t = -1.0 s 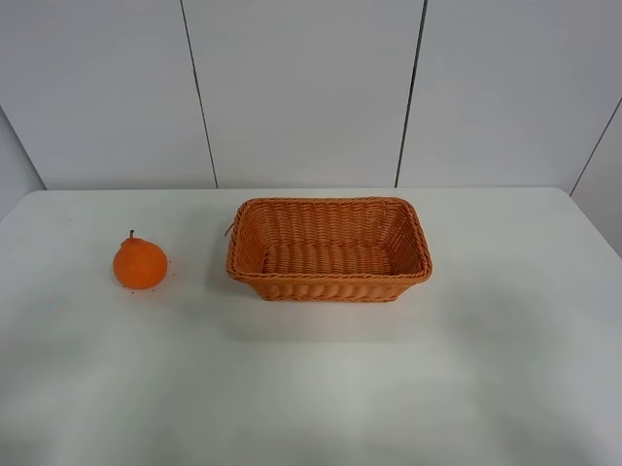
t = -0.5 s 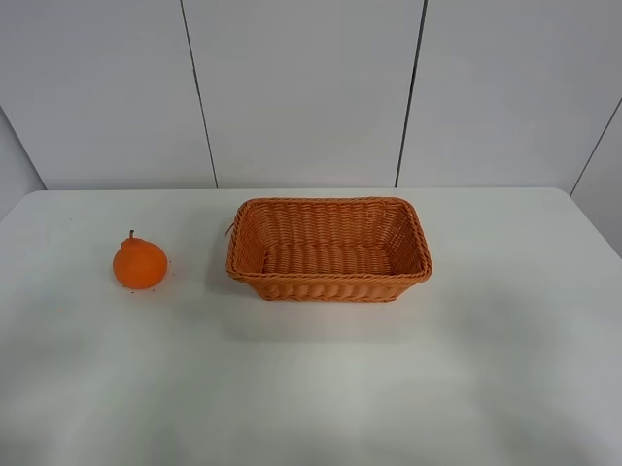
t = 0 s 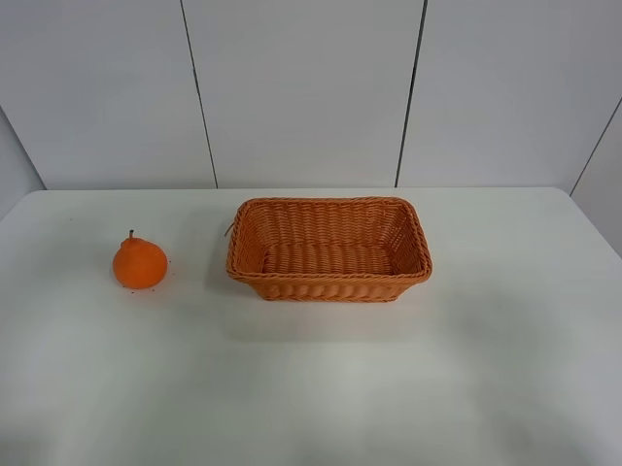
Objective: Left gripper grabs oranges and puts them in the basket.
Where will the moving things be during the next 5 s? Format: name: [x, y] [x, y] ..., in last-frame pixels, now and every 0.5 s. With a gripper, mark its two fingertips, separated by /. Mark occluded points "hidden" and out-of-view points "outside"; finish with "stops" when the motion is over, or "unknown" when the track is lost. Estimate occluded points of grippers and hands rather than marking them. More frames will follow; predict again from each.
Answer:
orange with stem: [140, 263] [140, 263] [140, 263] [139, 263] [132, 257] [111, 201] [150, 147] [261, 176] [315, 229] [318, 239] [321, 248]
left black gripper: outside [22, 206]/[89, 203] [92, 228]/[143, 225] [116, 263]/[159, 261] [116, 249]/[142, 259] [91, 193]/[118, 202] [131, 139]/[157, 149] [249, 167]/[267, 179] [298, 213]/[315, 224] [270, 191]/[300, 201] [242, 168]/[284, 177]

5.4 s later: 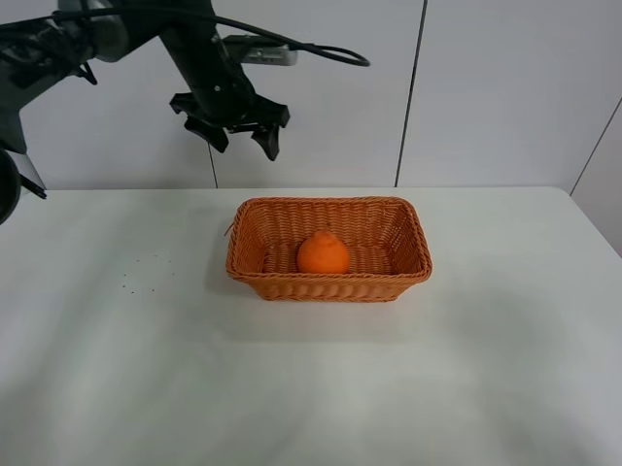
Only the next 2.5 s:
left black gripper: [222, 152]/[273, 160] [155, 152]/[211, 156] [92, 153]/[153, 153] [36, 154]/[101, 150] outside outside

